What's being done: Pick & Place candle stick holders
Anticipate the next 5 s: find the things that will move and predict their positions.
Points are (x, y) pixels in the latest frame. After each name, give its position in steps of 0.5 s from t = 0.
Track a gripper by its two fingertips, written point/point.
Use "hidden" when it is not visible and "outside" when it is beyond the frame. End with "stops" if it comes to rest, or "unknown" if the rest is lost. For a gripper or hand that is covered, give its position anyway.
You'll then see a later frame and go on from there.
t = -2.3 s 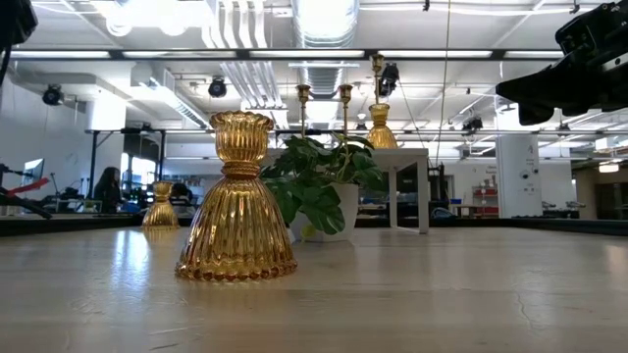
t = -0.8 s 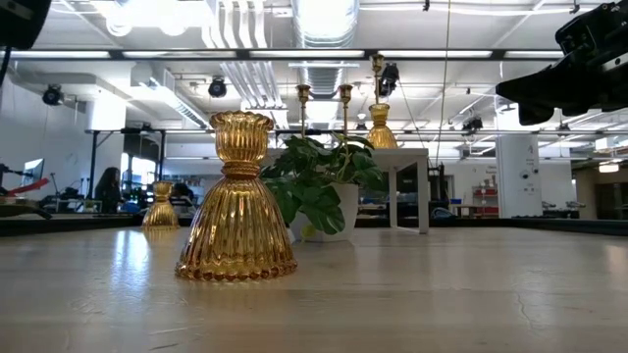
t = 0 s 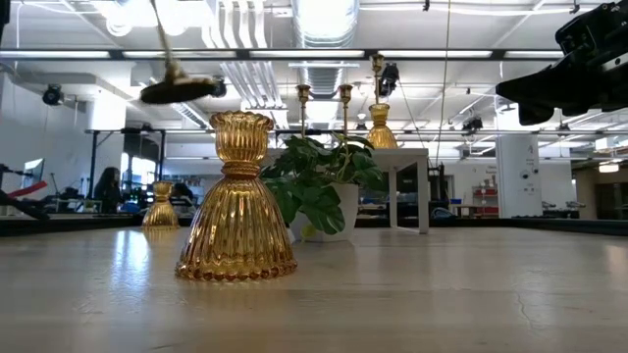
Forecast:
tall thin brass candlestick: (168, 47) (217, 22) (239, 25) (259, 45) (264, 59) (270, 96) (273, 106) stops
robot's left gripper: outside outside outside (252, 2)/(252, 2) (259, 36)/(259, 36) (266, 77)/(266, 77) (272, 87)/(272, 87) stops

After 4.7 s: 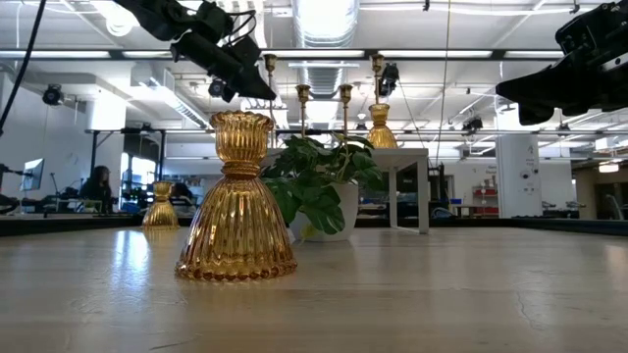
robot's left gripper: (269, 90)/(269, 90) (273, 89)/(273, 89) (275, 91)/(275, 91) (272, 97)/(274, 95) (270, 99)/(275, 94) (263, 101)/(271, 93) (240, 98)/(249, 91) (211, 97)/(219, 88) (186, 67)/(190, 49) (178, 55)/(162, 21) (172, 86)/(133, 51)

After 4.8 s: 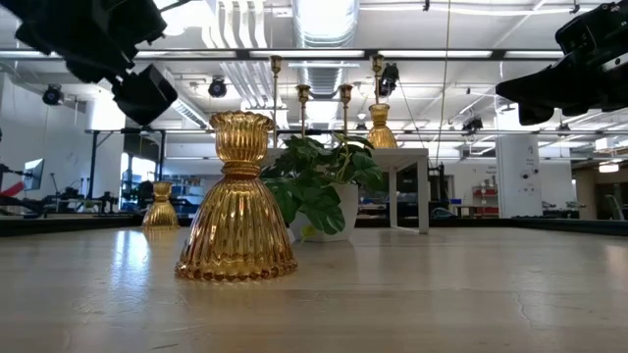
ribbed amber glass candle holder: (238, 199) (238, 199) (238, 199) (238, 199) (238, 199) (238, 199) (230, 198) (229, 193) (230, 189) (232, 162) (238, 96)
robot's left gripper: (169, 75)/(137, 39) (180, 97)/(139, 67) (198, 134)/(154, 107) (216, 145)/(165, 118) (248, 141)/(195, 116) (277, 125)/(224, 100) (298, 136)/(238, 108) (299, 121)/(269, 106) (298, 118)/(271, 104) (296, 111)/(269, 94) (290, 19)/outside

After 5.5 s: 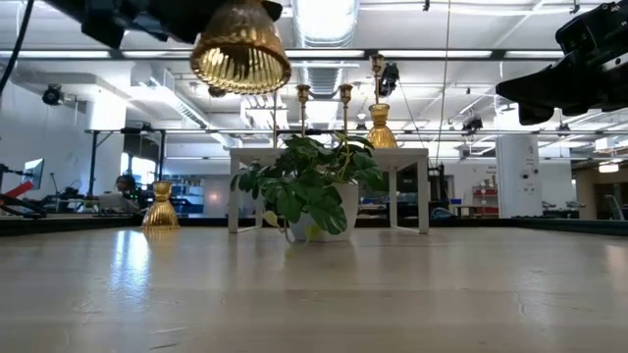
ribbed amber glass candle holder: (243, 29) (282, 32) (310, 35) (316, 46) (311, 68) (317, 91) (327, 112) (329, 123) stops
robot's left gripper: outside outside outside (324, 17)/(327, 7) (313, 39)/(318, 32) (322, 69)/(328, 66) (330, 91)/(336, 88) (334, 107)/(340, 104) (331, 113)/(337, 110) stops

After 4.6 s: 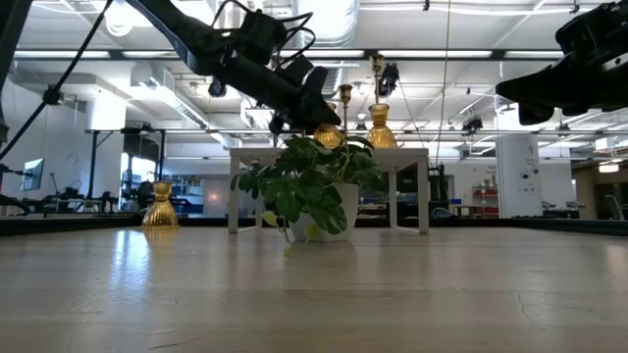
robot's left gripper: (332, 114)/(338, 110) (332, 113)/(338, 109) (330, 115)/(339, 109) (329, 116)/(341, 108) (327, 117)/(344, 106) (324, 115)/(340, 103) (307, 102)/(322, 89) (283, 47)/(292, 24) (221, 13)/outside (189, 56)/(202, 37) (168, 99)/(188, 87)

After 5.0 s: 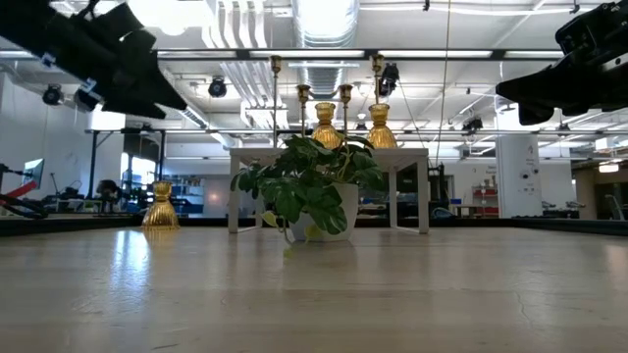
robot's left gripper: (168, 99)/(188, 87) (138, 127)/(165, 119) (128, 158)/(157, 154) (131, 170)/(160, 169) (145, 174)/(174, 174) (141, 184)/(171, 185) (150, 191)/(178, 193) (162, 201)/(190, 204) (166, 199)/(186, 200) (172, 194)/(182, 194) (175, 194)/(185, 194)

